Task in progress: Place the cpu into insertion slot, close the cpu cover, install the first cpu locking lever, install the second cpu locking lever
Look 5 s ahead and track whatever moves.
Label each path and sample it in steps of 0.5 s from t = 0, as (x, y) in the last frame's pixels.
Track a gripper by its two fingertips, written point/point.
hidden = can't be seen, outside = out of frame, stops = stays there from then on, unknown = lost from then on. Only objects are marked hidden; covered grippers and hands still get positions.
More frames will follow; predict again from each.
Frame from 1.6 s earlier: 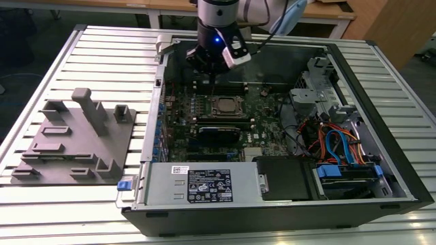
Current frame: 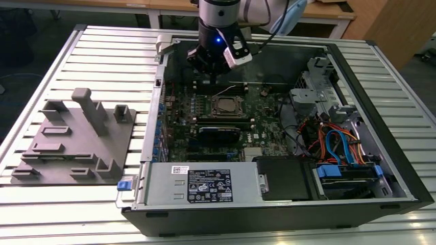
gripper: (212, 89)/(212, 89) (213, 89)/(213, 89) (215, 90)/(214, 90) (216, 91)/(216, 91) (218, 91)/(218, 91) (219, 92)/(219, 92) (220, 92)/(220, 92) stops

